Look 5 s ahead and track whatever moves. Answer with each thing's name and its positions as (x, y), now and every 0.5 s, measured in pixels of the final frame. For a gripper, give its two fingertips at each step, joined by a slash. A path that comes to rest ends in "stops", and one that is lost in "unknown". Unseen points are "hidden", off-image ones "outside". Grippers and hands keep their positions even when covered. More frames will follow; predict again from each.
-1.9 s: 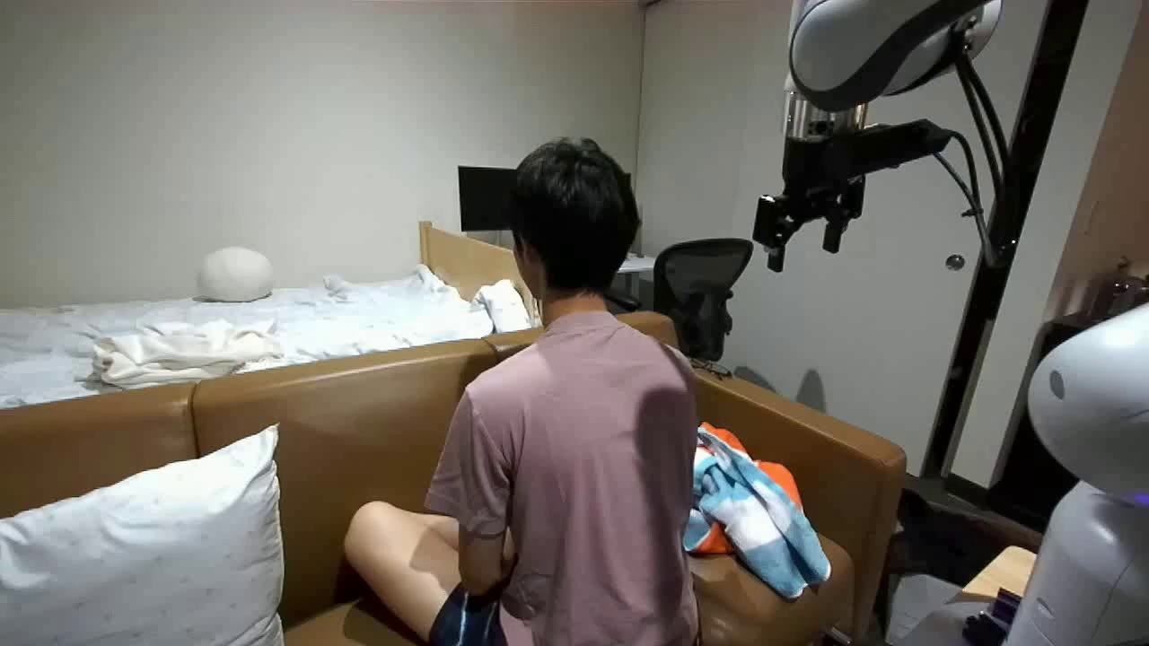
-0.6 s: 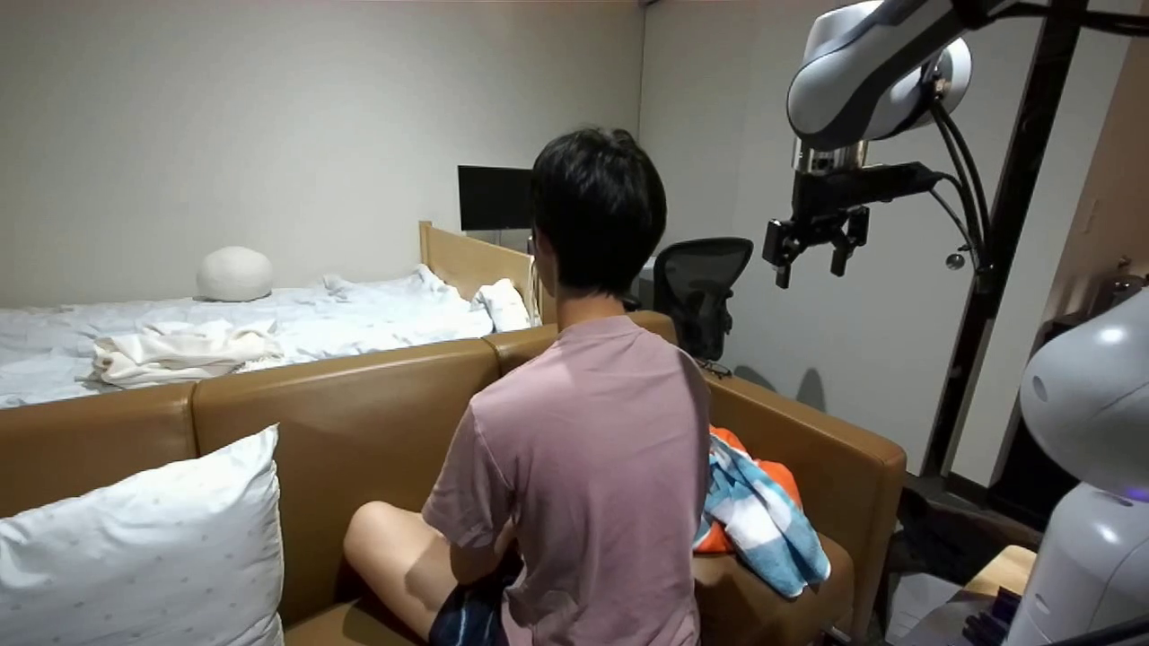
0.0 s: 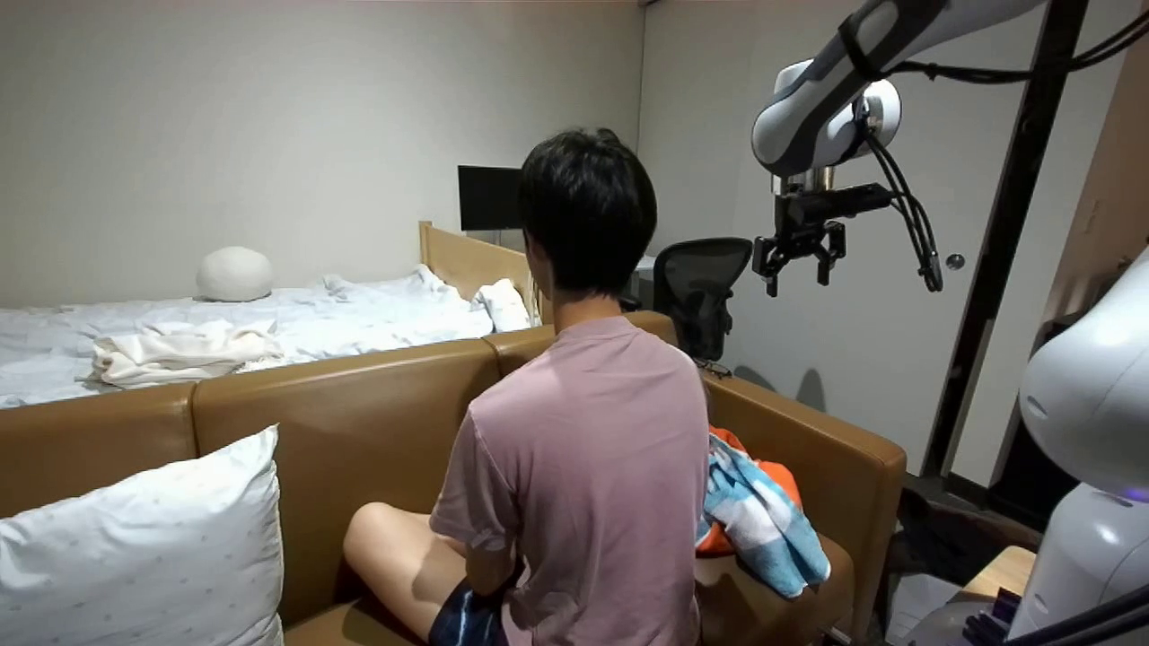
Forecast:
gripper: (821, 284)/(775, 295) (818, 280)/(772, 291) (816, 280)/(770, 291) (778, 283)/(736, 294) (765, 314)/(723, 322) (774, 328)/(732, 336) (768, 326)/(727, 334) (749, 338)/(710, 345) (758, 374)/(719, 381) (771, 388)/(732, 397) (771, 383)/(732, 392)

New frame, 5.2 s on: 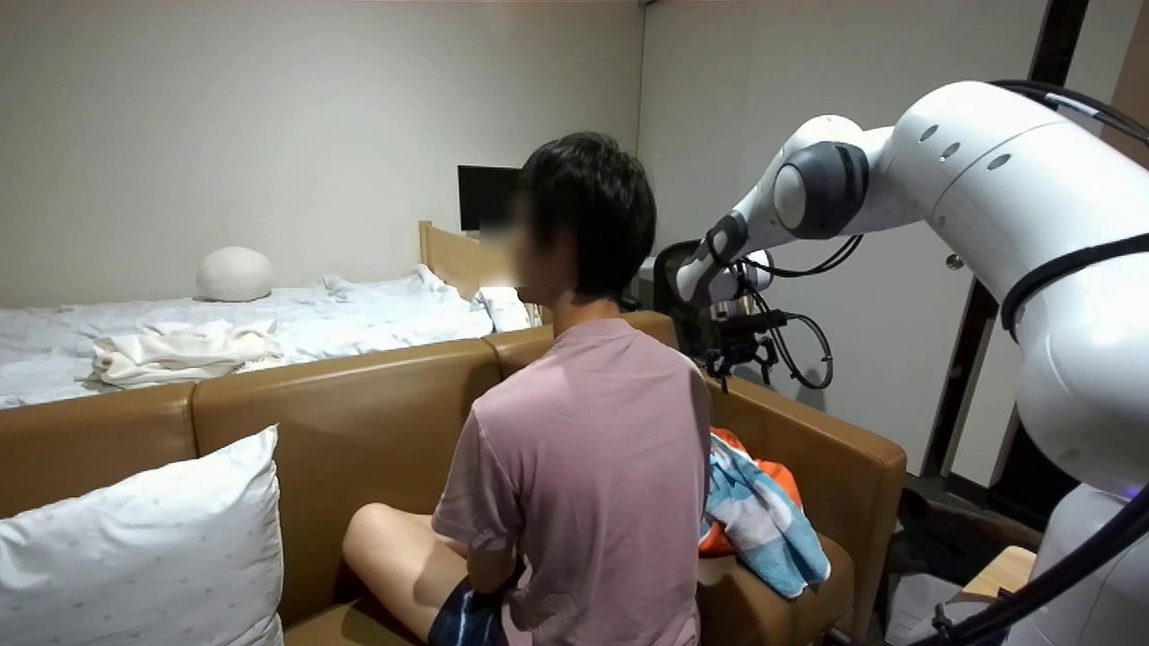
gripper: (767, 384)/(729, 392) (764, 414)/(727, 423) (763, 436)/(727, 447) (755, 433)/(720, 444) (758, 442)/(722, 454) (765, 450)/(729, 461) (764, 447)/(729, 458) (764, 446)/(728, 458) (754, 443)/(719, 454) (751, 455)/(717, 464) (749, 463)/(726, 470)

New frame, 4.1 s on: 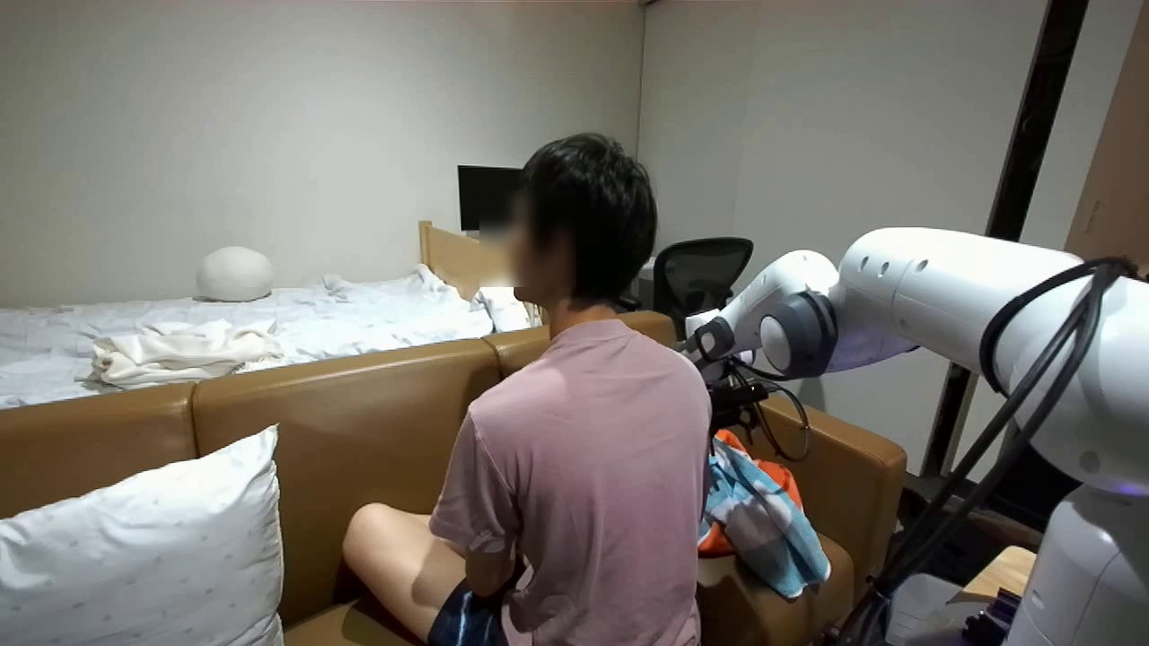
orange, blue and white striped towel: (747, 508) (747, 508) (747, 508) (747, 508) (747, 508) (743, 505) (741, 500) (743, 493) (745, 484) stops
gripper: (750, 444)/(716, 454) (753, 457)/(719, 467) (747, 464)/(728, 470) (740, 466)/(737, 467) (734, 469)/(731, 470) (717, 459)/(715, 460) (729, 434)/(726, 435) (743, 422)/(740, 422) (750, 410)/(747, 410) stops

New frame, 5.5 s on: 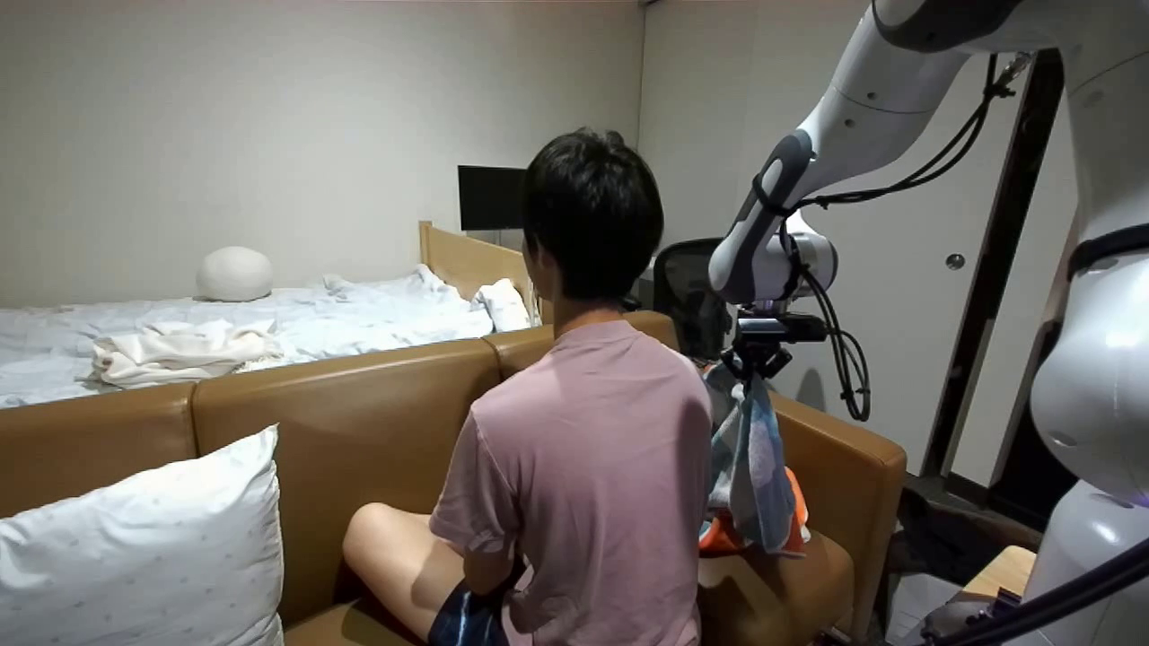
orange, blue and white striped towel: (747, 474) (741, 458) (736, 441) (731, 439) (732, 436) (726, 438) (722, 440) (722, 443) (722, 451) (717, 452) (709, 447)
gripper: (751, 396)/(748, 396) (754, 347)/(751, 347) (727, 317)/(724, 318) (698, 319)/(694, 319) (723, 306)/(719, 306) (689, 318)/(685, 318) (665, 334)/(661, 334) (668, 338)/(664, 339) (668, 357)/(665, 358) (664, 356)/(660, 356) (647, 350)/(643, 351)

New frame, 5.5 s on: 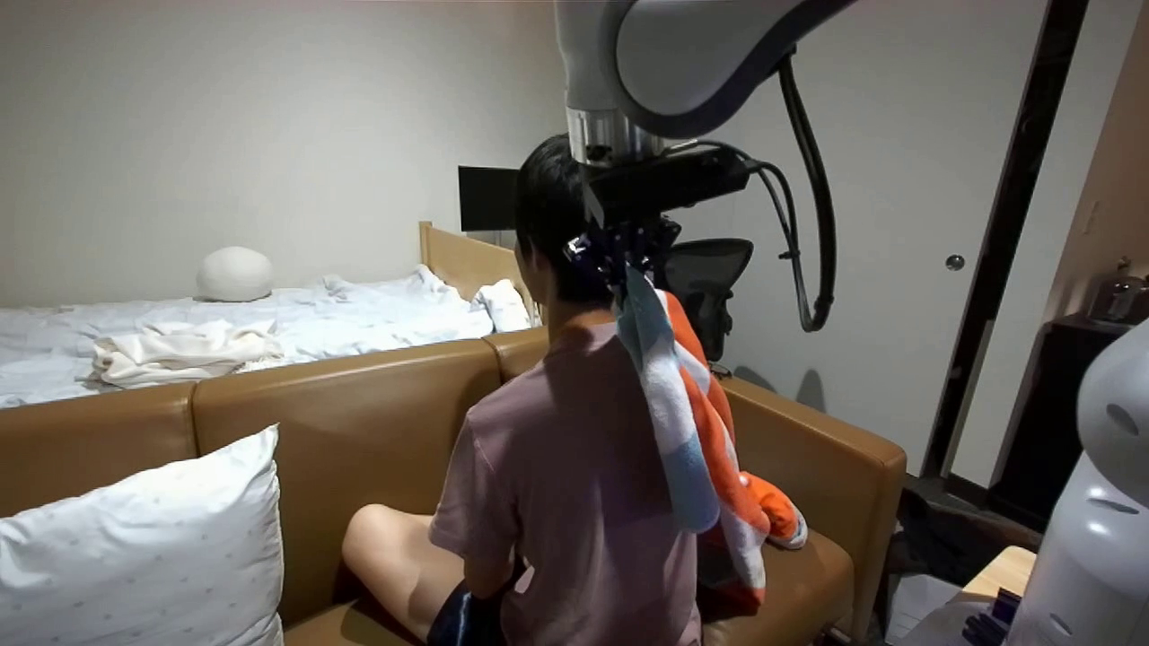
orange, blue and white striped towel: (700, 440) (685, 436) (680, 436) (676, 432) (658, 408) (648, 400) stops
gripper: (629, 302)/(624, 304) (584, 303)/(579, 305) (581, 304)/(576, 305) (575, 303)/(570, 304) (539, 263)/(534, 266) (517, 256)/(513, 259) (516, 265)/(512, 267) (518, 267)/(514, 270) (517, 271)/(513, 274) (515, 269)/(512, 272) (486, 295)/(482, 298)

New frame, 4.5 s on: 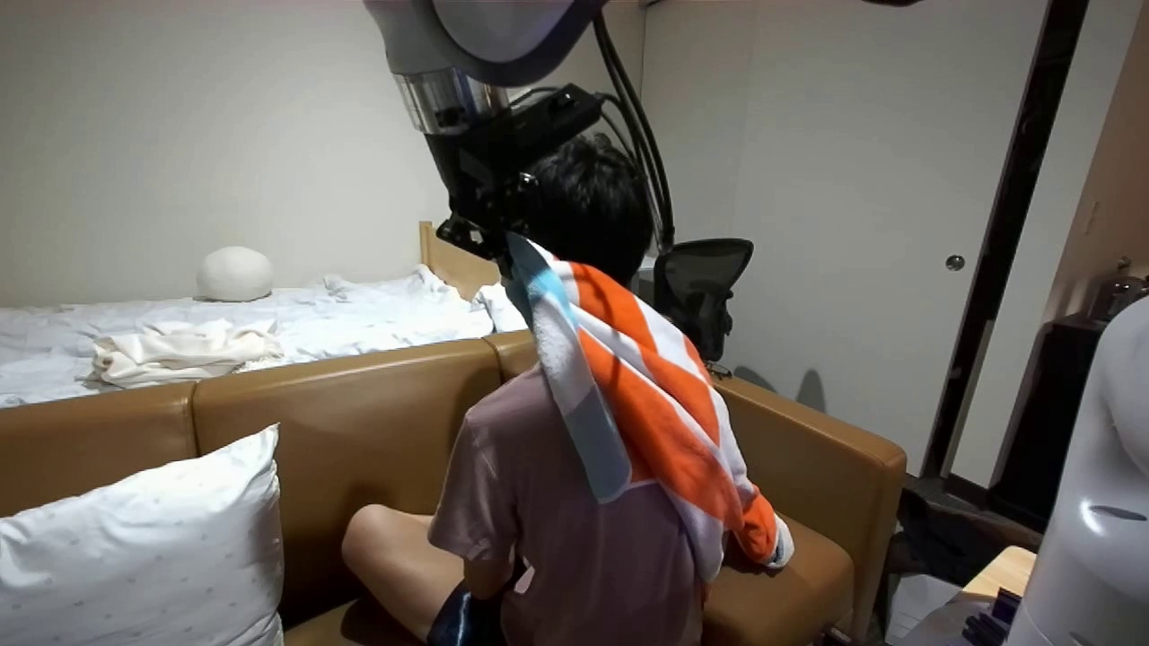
orange, blue and white striped towel: (644, 404) (643, 408) (642, 411) (641, 415) (641, 417) (641, 418) (638, 418) (630, 411) (621, 404) (621, 406) (624, 397)
gripper: (515, 270)/(511, 273) (486, 296)/(482, 298) (488, 296)/(484, 299) (488, 297)/(484, 299) (491, 302)/(487, 304) (490, 302)/(487, 304) (483, 302)/(480, 304) (473, 300)/(470, 302) (457, 275)/(453, 277) (457, 282)/(453, 284) (463, 271)/(459, 274)

